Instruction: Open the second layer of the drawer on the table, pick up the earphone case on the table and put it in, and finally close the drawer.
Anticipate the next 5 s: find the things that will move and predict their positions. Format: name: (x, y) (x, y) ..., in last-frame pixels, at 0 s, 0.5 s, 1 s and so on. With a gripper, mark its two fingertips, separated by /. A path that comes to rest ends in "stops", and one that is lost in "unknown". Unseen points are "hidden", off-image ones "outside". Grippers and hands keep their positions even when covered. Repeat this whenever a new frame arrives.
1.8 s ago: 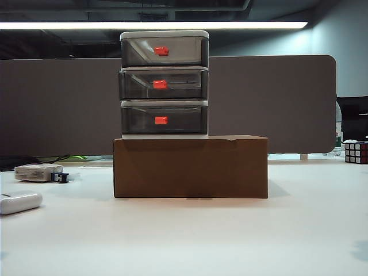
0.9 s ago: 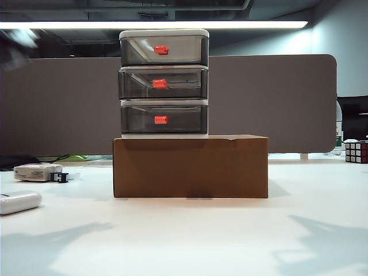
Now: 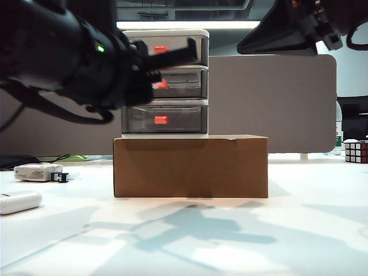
robot's left gripper: (146, 91)/(149, 90) (145, 104)/(164, 102) (145, 96)/(163, 94) (150, 92)/(167, 91) (154, 92)/(171, 90) (154, 88)/(171, 87) (154, 87)/(170, 86) (154, 87)/(170, 86) (154, 87)/(170, 86) (160, 86)/(162, 86) (158, 83)/(161, 83)
robot's right gripper: (240, 54)/(240, 54) (204, 52)/(204, 52) (197, 51)/(197, 51) (197, 51)/(197, 51) (197, 52)/(197, 52) (197, 52)/(197, 52) (197, 52)/(197, 52) (194, 36)/(194, 36) (185, 48)/(185, 48) (184, 43)/(184, 43) (188, 60)/(188, 60)

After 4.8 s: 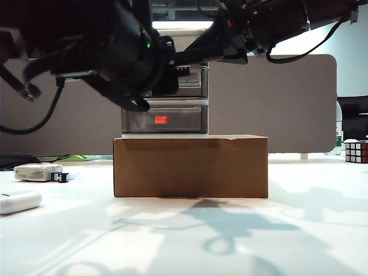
robot's left gripper: (158, 85)/(161, 85) (156, 78)/(160, 78) (131, 73)/(166, 72) (25, 17)/(50, 12) outside outside outside outside outside/(7, 173) outside/(20, 215) (11, 206)/(30, 211)
robot's right gripper: (187, 59)/(187, 59) (189, 60)/(189, 60) (189, 60)/(189, 60) (185, 58)/(185, 58) (183, 58)/(183, 58) (181, 56)/(181, 56) (180, 56)/(180, 56) (180, 57)/(180, 57) (180, 61)/(180, 61) stops

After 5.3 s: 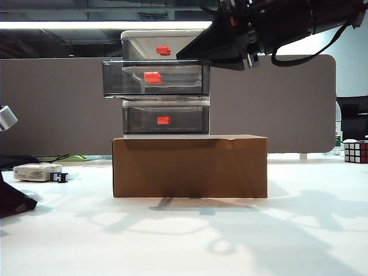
translucent middle drawer with red handle: (159, 80) (159, 80) (159, 80) (159, 79) (159, 79) (159, 79) (160, 80) (163, 82) (166, 84) stops
white earphone case: (16, 202) (39, 142) (87, 37) (135, 47) (155, 68) (157, 84) (158, 88) (161, 90) (163, 92) stops
robot's left gripper: (15, 209)/(27, 214) (46, 153)/(57, 155) (87, 26)/(97, 27) (160, 55)/(169, 53) (158, 59)/(170, 57) (155, 42)/(168, 39) (115, 22)/(116, 20) (130, 84)/(131, 84) (144, 92)/(146, 92) (150, 77)/(151, 77) outside
robot's right gripper: (180, 63)/(180, 63) (180, 63)/(180, 63) (181, 62)/(181, 62) (192, 19)/(192, 19) (205, 7)/(205, 7) (205, 3)/(205, 3) (182, 8)/(182, 8) (175, 41)/(175, 41) (178, 47)/(178, 47) (184, 44)/(184, 44) outside

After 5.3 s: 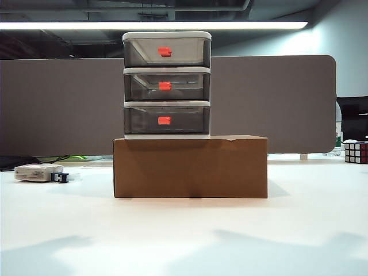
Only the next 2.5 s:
robot's left gripper: outside outside (8, 96)/(9, 96) outside outside outside
robot's right gripper: outside outside (363, 96)/(363, 96) outside outside outside

